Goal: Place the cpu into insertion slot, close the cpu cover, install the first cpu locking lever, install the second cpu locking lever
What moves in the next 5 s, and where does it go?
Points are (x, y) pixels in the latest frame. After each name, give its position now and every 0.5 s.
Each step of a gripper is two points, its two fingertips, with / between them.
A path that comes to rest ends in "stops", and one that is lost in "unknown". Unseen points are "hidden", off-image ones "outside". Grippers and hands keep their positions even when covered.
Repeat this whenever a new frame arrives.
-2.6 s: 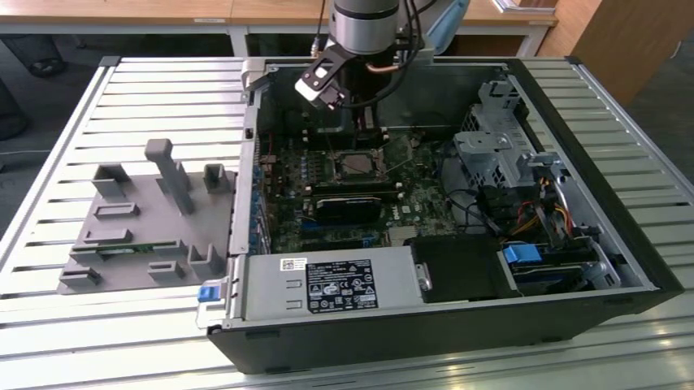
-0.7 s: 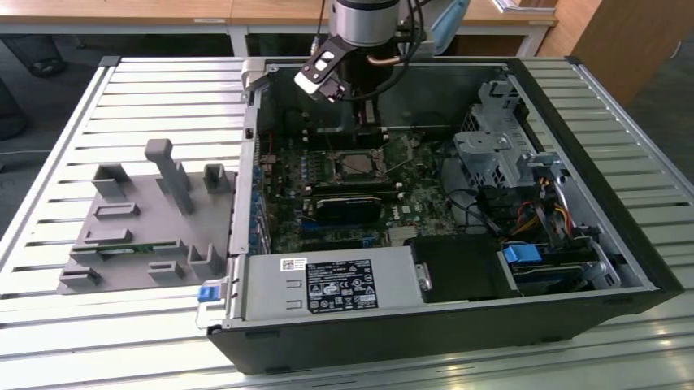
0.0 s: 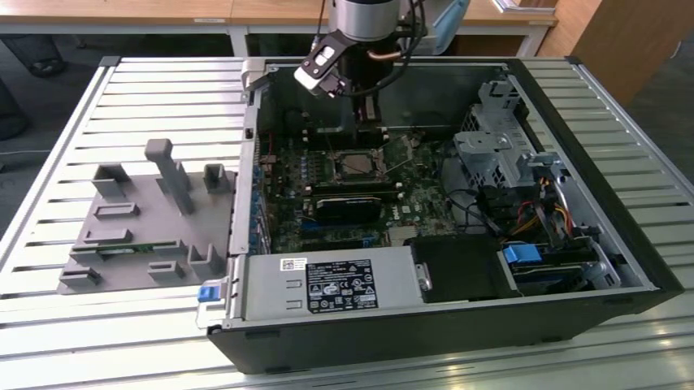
gripper: (365, 156)/(365, 156) (366, 158)/(365, 158) (370, 158)/(370, 158) (375, 158)/(375, 158) (378, 158)/(378, 157) (380, 158)/(380, 157) (382, 157)/(382, 157) (385, 157)/(385, 157) (388, 157)/(388, 157) (392, 157)/(392, 157) (394, 157)/(394, 157)

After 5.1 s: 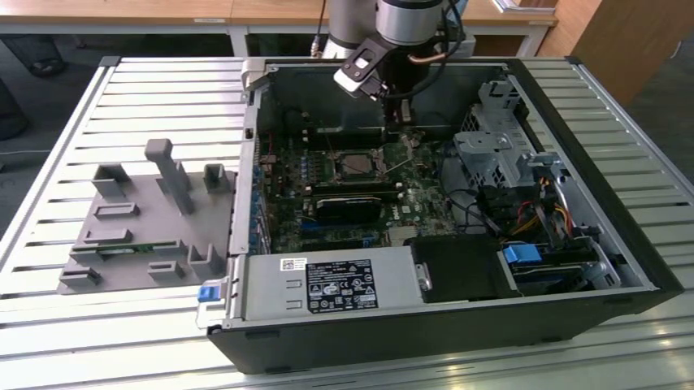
gripper: (395, 157)/(394, 157) (396, 157)/(396, 156) (398, 157)/(398, 156) (399, 156)/(399, 156) (401, 156)/(401, 156) (403, 156)/(403, 156) (405, 155)/(405, 155) (409, 154)/(409, 154) (412, 154)/(412, 154) stops

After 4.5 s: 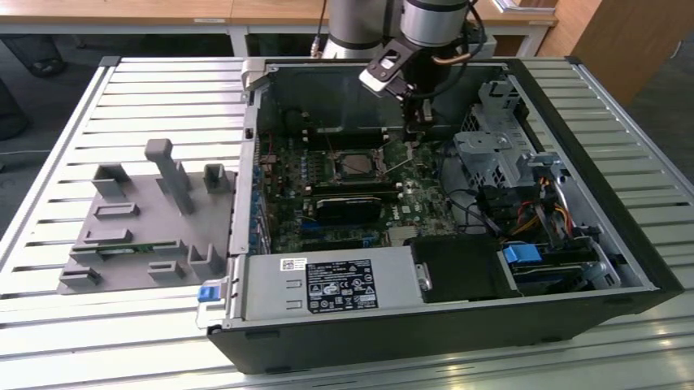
gripper: (413, 154)/(413, 154) (415, 154)/(415, 154) (419, 154)/(419, 154) (424, 154)/(424, 153) (426, 154)/(426, 154) (426, 156)/(426, 156) (426, 159)/(426, 159) stops

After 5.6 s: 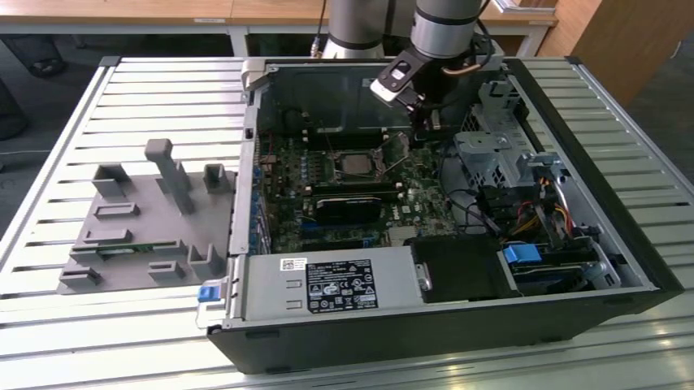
metal cpu cover: (395, 151) (394, 150) (393, 150) (392, 149) (391, 148) (389, 148) (387, 147) stops
gripper: (420, 161)/(420, 160) (419, 161)/(419, 160) (418, 161)/(418, 160) (415, 161)/(415, 161) (413, 161)/(413, 161) (409, 162)/(409, 161) (405, 162)/(404, 162) (402, 162)/(402, 162) (399, 163)/(399, 163) stops

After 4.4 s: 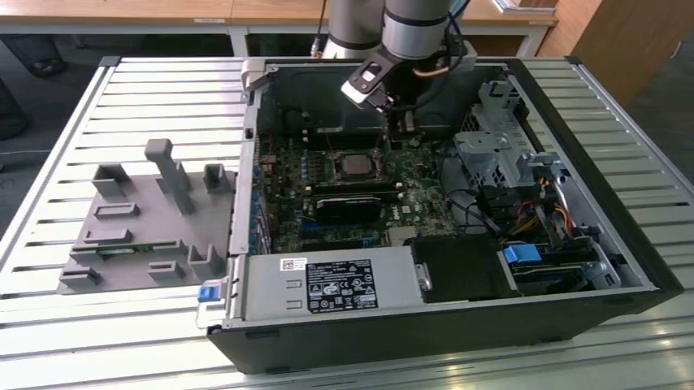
metal cpu cover: (383, 146) (382, 146) (381, 145) (374, 147) (367, 150) (364, 154) (361, 159) (357, 163) stops
gripper: (397, 163)/(397, 163) (396, 164)/(396, 164) (394, 165)/(394, 164) (392, 166)/(392, 165) (390, 167)/(390, 166) (386, 168)/(386, 168) (383, 168)/(383, 168) (377, 169)/(377, 169) (370, 170)/(370, 170) stops

